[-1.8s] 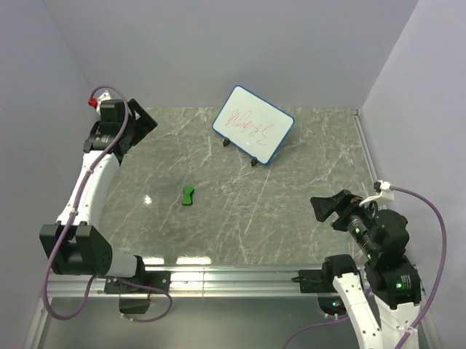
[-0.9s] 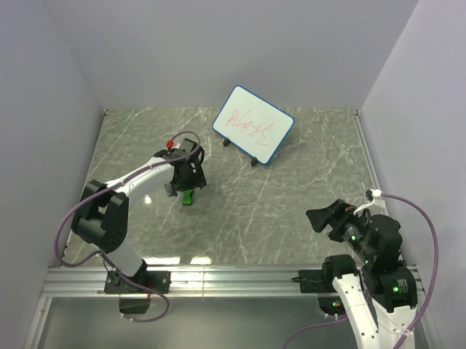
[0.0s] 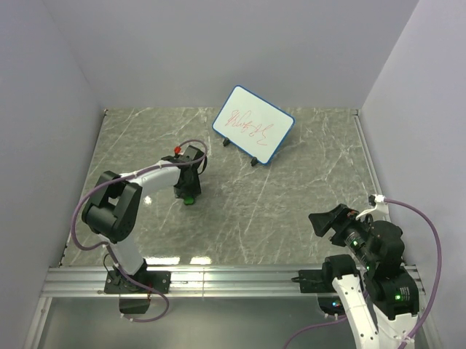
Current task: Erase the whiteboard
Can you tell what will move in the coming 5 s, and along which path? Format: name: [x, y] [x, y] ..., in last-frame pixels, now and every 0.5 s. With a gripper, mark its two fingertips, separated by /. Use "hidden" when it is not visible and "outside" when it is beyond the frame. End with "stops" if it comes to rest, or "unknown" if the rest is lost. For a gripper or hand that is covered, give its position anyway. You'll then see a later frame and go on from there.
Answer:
green eraser: [189, 196] [191, 193] [205, 163] [210, 153] [211, 152] [221, 145] [244, 135] [257, 145] [252, 144] [238, 156] [241, 157]
robot's left gripper: [184, 197]/[195, 195] [187, 194]/[193, 193] [206, 146]/[211, 145] [208, 158]/[214, 158] [206, 154]/[212, 154] [219, 145]/[224, 144] [242, 131]/[247, 130] [260, 149]/[265, 149] [252, 144]/[256, 143] [236, 157]/[240, 156] [235, 162]/[239, 161]
robot's right gripper: [311, 214]/[330, 220] [310, 211]/[328, 218] [292, 128]/[310, 138] [284, 103]/[299, 113] [277, 112]/[288, 121] [274, 121]/[278, 125] [273, 131]/[273, 131] [267, 145]/[267, 145] [264, 150]/[264, 150] stops

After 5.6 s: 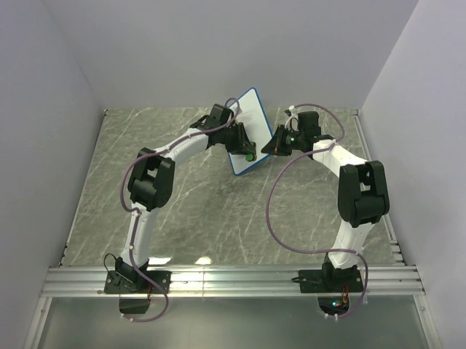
green eraser: [251, 151] [244, 144] [232, 138] [242, 133] [256, 129] [232, 134] [243, 134] [249, 132] [251, 130] [229, 134] [239, 133]
robot's left gripper: [251, 153]/[255, 152] [255, 151]/[259, 150] [233, 141]/[237, 139] [238, 136]/[241, 133] [257, 130]/[260, 128] [230, 137]/[234, 135] [243, 137]/[247, 136] [251, 137]/[255, 136] [251, 132]/[255, 131] [230, 137]/[233, 135] [236, 136]/[240, 135]
robot's right gripper: [262, 152]/[262, 152] [262, 152]/[262, 152] [262, 154]/[262, 154] [262, 154]/[262, 154] [261, 156]/[261, 156] [261, 160]/[261, 160] [261, 161]/[261, 161] [261, 162]/[261, 162] [259, 164]/[259, 164] stops

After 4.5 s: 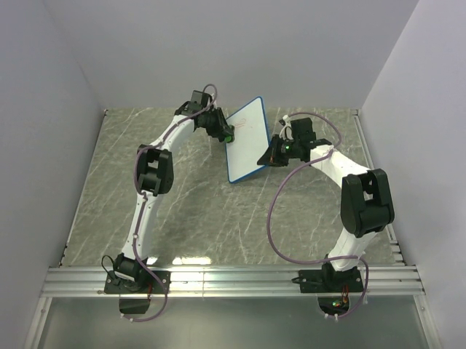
green eraser: [229, 134] [239, 133] [260, 129] [246, 129] [234, 134] [231, 137] [239, 141] [245, 146] [202, 138] [175, 161] [172, 171]
blue-framed whiteboard: [248, 140] [248, 140] [249, 141] [250, 150] [250, 152] [250, 153] [252, 153] [247, 152] [245, 120] [262, 110] [262, 119]
robot's left gripper: [230, 137]/[233, 135] [237, 136]/[240, 135] [266, 132]/[270, 132] [242, 132]/[246, 131] [234, 138]/[238, 137] [230, 141]/[233, 139] [239, 144]/[242, 143] [249, 150]/[253, 149] [191, 131]/[195, 129] [173, 166]/[178, 164] [156, 181]/[178, 173]
robot's right gripper: [259, 165]/[259, 165] [258, 166]/[258, 166] [259, 168]/[259, 168] [261, 179]/[261, 179] [260, 180]/[260, 180] [260, 180]/[260, 180] [261, 182]/[261, 182] [260, 180]/[260, 180] [258, 156]/[258, 156] [272, 133]/[272, 133] [272, 150]/[272, 150]

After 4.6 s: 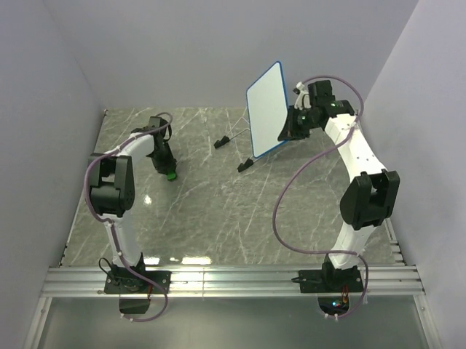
blue-framed whiteboard: [268, 110] [260, 123] [254, 132] [247, 133] [236, 138] [234, 137] [235, 133] [237, 131] [238, 130] [237, 133] [239, 140]
wire stand with black feet: [248, 143] [248, 143] [248, 143] [244, 145] [239, 148] stops
robot's left gripper: [168, 174]/[174, 171] [156, 181]/[178, 173] stops
robot's right gripper: [280, 139]/[280, 139] [269, 159]/[269, 159] [274, 156]/[274, 156] [273, 155]/[273, 155] [254, 163]/[254, 163] [252, 162]/[252, 162] [249, 157]/[249, 157] [245, 156]/[245, 156] [250, 152]/[250, 152] [248, 156]/[248, 156] [248, 160]/[248, 160]

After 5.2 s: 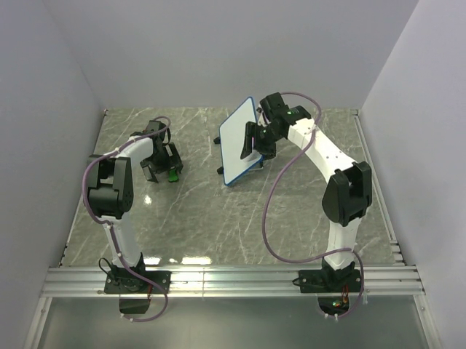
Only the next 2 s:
robot's left gripper: [158, 181]/[179, 172] [158, 179]/[179, 170] [156, 170]/[178, 160] [155, 150]/[178, 139] unknown
robot's right gripper: [243, 157]/[256, 160] [252, 153]/[268, 157] [268, 154]/[286, 157] [270, 158]/[286, 162] unknown

